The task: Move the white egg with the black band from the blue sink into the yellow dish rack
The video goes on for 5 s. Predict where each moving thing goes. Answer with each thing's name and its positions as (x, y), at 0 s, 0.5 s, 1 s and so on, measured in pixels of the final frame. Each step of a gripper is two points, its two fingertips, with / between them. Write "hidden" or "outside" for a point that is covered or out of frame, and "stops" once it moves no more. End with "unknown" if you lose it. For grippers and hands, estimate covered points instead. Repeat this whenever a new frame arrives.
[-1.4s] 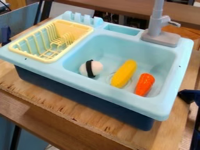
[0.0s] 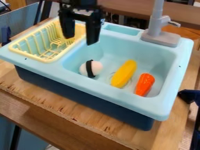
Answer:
white egg with black band: (91, 69) (91, 69) (91, 69) (91, 69) (91, 69) (92, 69) (94, 69) (72, 48) (50, 27) (41, 24) (40, 33)
black robot gripper: (70, 37)/(92, 44) (70, 48)/(90, 56) (88, 52)/(105, 64) (85, 57)/(101, 68) (81, 63)/(98, 73) (82, 65)/(96, 73) (86, 65)/(96, 72) (67, 42)/(72, 47) (48, 19)/(47, 22) (40, 16)/(36, 18) (39, 25)/(36, 28)

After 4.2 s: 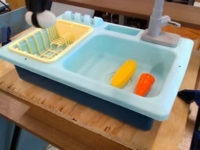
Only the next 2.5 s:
white egg with black band: (41, 19) (40, 28) (40, 37) (40, 45) (42, 55) (43, 57)
black robot gripper: (41, 10)/(37, 13) (40, 19)/(36, 22) (39, 29)/(35, 32) (39, 38)/(34, 41) (41, 46)/(33, 49) (30, 18)/(51, 22)

